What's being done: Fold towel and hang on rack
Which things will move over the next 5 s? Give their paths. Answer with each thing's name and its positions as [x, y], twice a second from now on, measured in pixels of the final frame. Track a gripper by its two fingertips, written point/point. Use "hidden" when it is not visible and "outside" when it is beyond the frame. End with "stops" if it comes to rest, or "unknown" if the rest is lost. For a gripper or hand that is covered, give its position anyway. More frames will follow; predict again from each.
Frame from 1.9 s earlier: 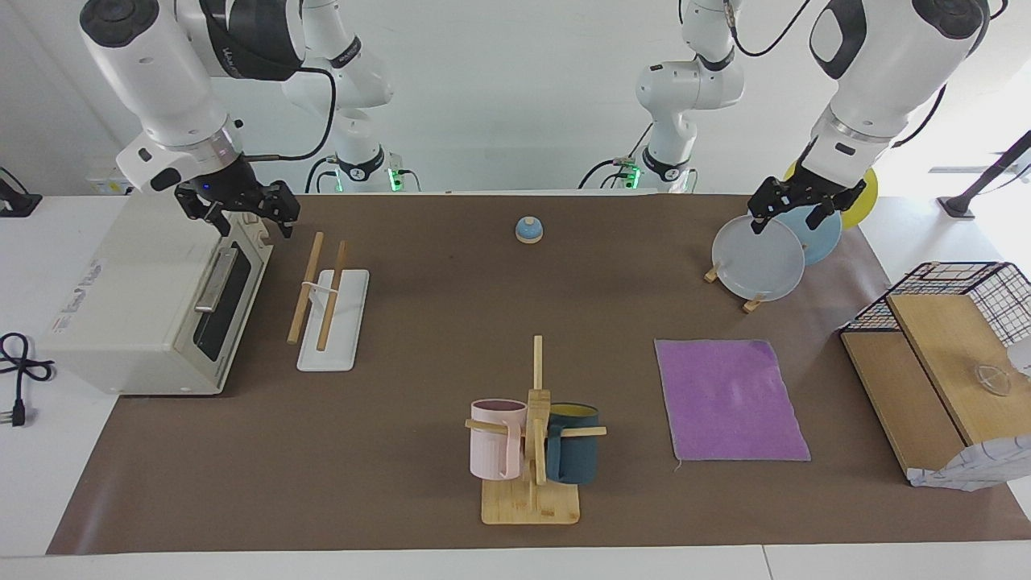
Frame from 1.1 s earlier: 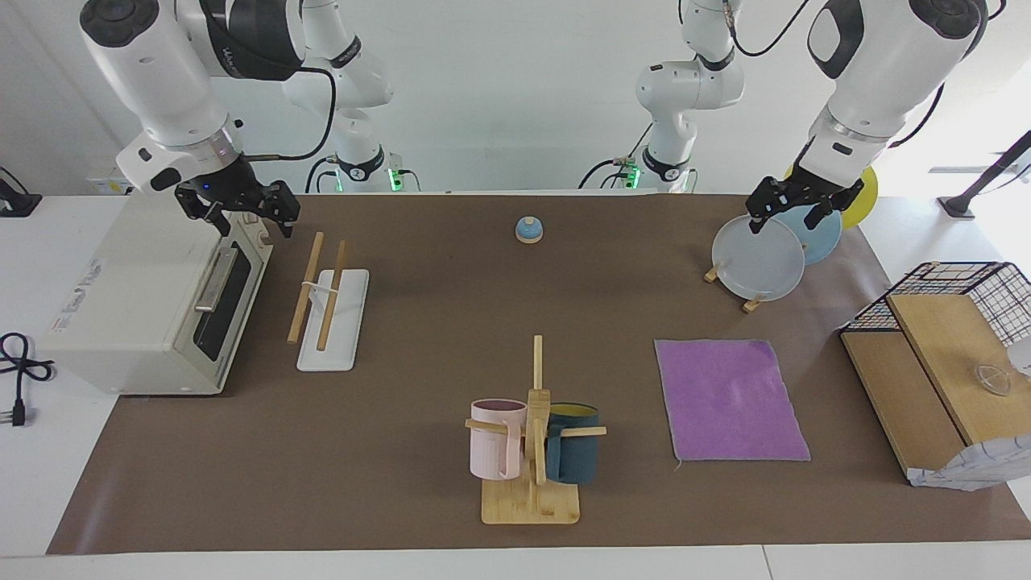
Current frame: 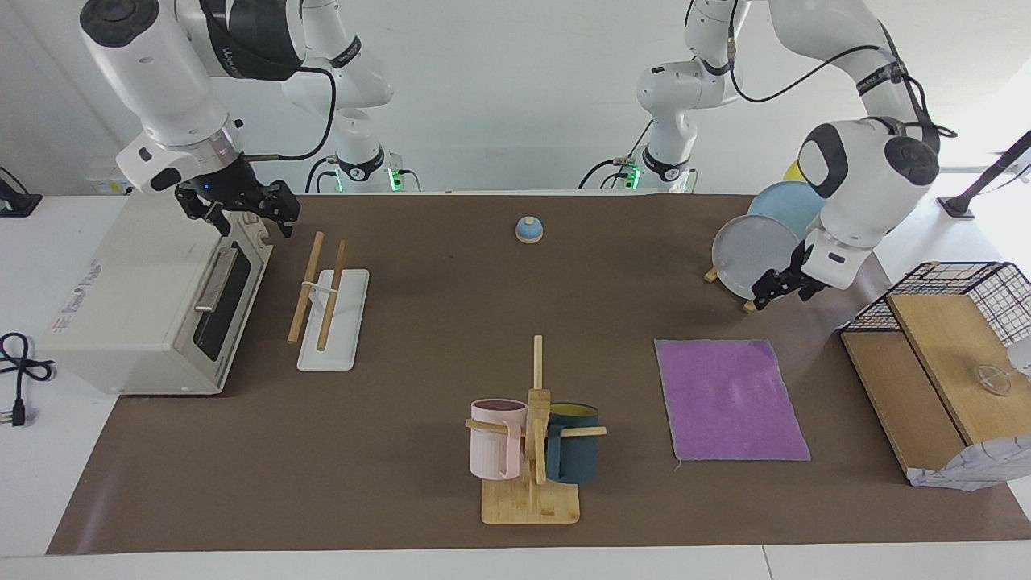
purple and grey towel: [730, 400] [730, 400] [730, 400] [730, 400] [730, 400] [729, 401] [714, 400] [685, 393] stops
robot's left gripper: [761, 308]/[802, 299] [760, 349]/[795, 338] [760, 348]/[783, 339] [760, 347]/[773, 341] [766, 344]/[766, 344] [769, 345]/[770, 344] [716, 342]/[717, 342] [644, 336]/[647, 336] [663, 329]/[701, 337] [702, 336]/[743, 341] [680, 350]/[714, 355]

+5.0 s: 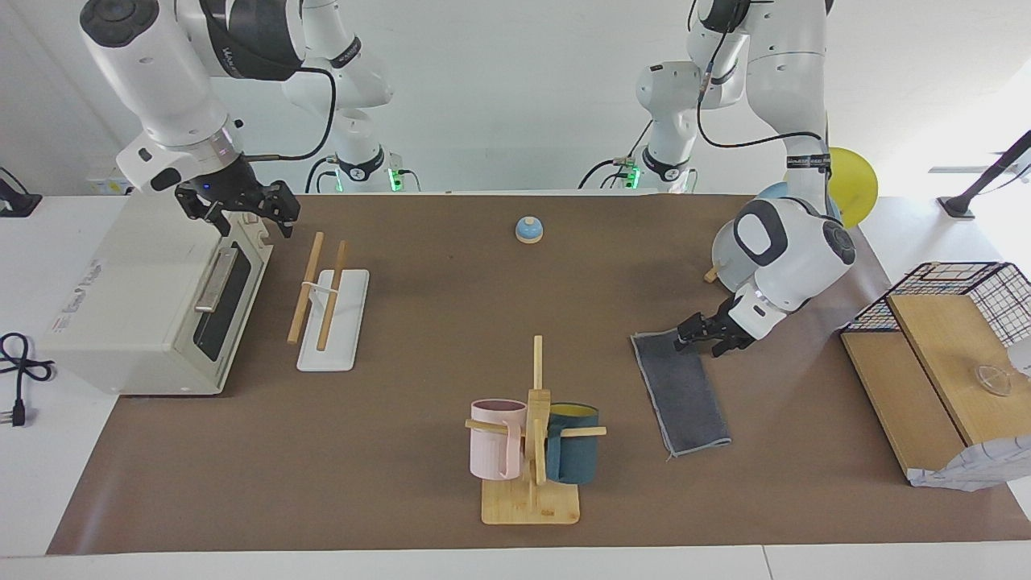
purple and grey towel: [681, 392] [681, 392] [681, 392] [678, 392] [680, 392] [689, 372] [641, 325] [627, 311] [613, 314] stops
robot's left gripper: [680, 350]/[715, 355] [674, 352]/[710, 358] [674, 359]/[698, 363] [681, 362]/[686, 363] [687, 363]/[688, 363] [688, 346]/[688, 346] [651, 313]/[651, 313] [643, 299]/[642, 299] [625, 296]/[624, 295] stops
robot's right gripper: [229, 231]/[286, 233] [229, 231]/[286, 233] [229, 231]/[286, 233] [232, 231]/[290, 232] [277, 234]/[330, 230] [336, 233]/[378, 237] [427, 236]/[448, 250] [511, 252]/[512, 278] [563, 253]/[564, 279] [579, 265]/[577, 292] [592, 285]/[592, 314]

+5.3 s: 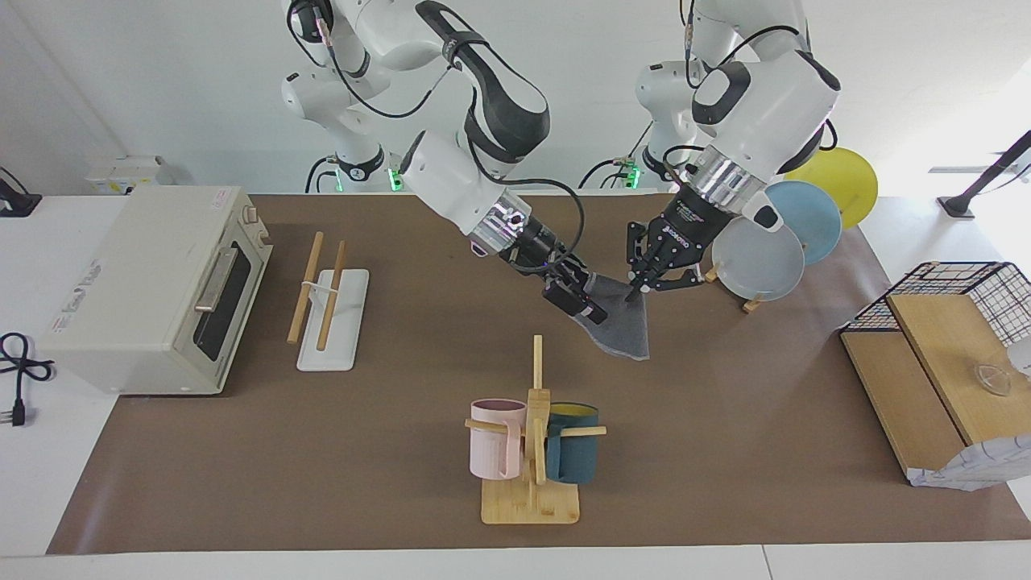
purple and grey towel: [614, 317] [611, 317] [608, 316] [558, 304] [437, 307] [376, 301] [325, 295] [315, 287] [318, 284] [328, 286] [332, 287]
robot's left gripper: [629, 300]/[629, 299] [629, 301]/[628, 300] [625, 300]/[618, 293] [645, 309]/[610, 271] [675, 311]/[649, 274] [706, 309]/[702, 281] [726, 298]/[749, 280] [753, 267]/[796, 255] [750, 228]/[800, 223] [756, 227]/[808, 224] [758, 226]/[811, 223]
robot's right gripper: [601, 297]/[602, 319] [605, 310]/[605, 311] [607, 304]/[607, 304] [554, 283]/[555, 283] [435, 272]/[436, 272] [354, 278]/[355, 278] [288, 274]/[289, 274] [273, 267]/[274, 267] [272, 264]/[273, 264] [253, 263]/[287, 261] [231, 246]/[285, 242]

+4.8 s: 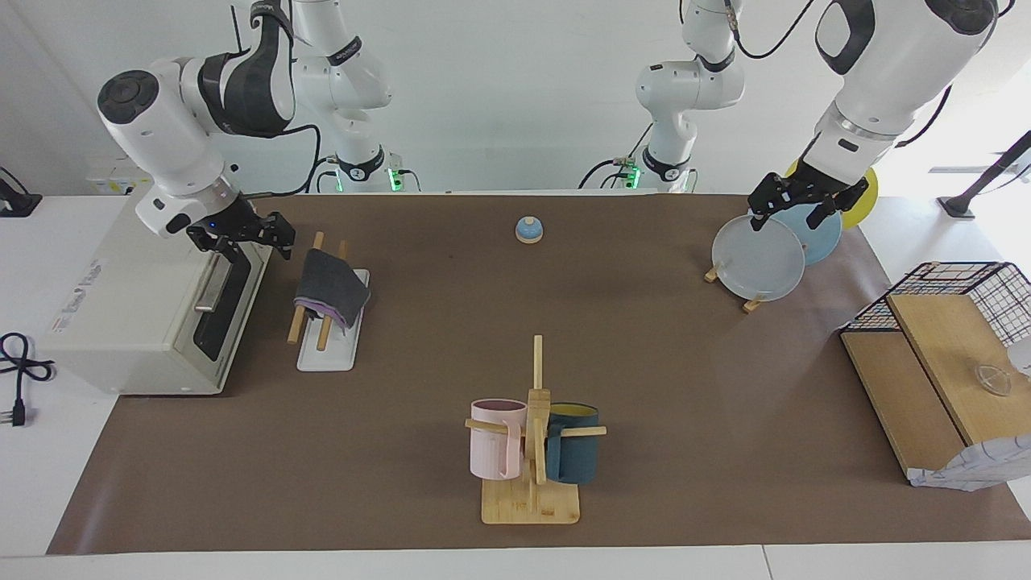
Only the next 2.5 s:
robot's right gripper: [236, 259]/[286, 255] [238, 240]/[295, 236] [245, 239]/[302, 235] [244, 237]/[301, 234] [223, 232]/[281, 231] [221, 231]/[279, 231]

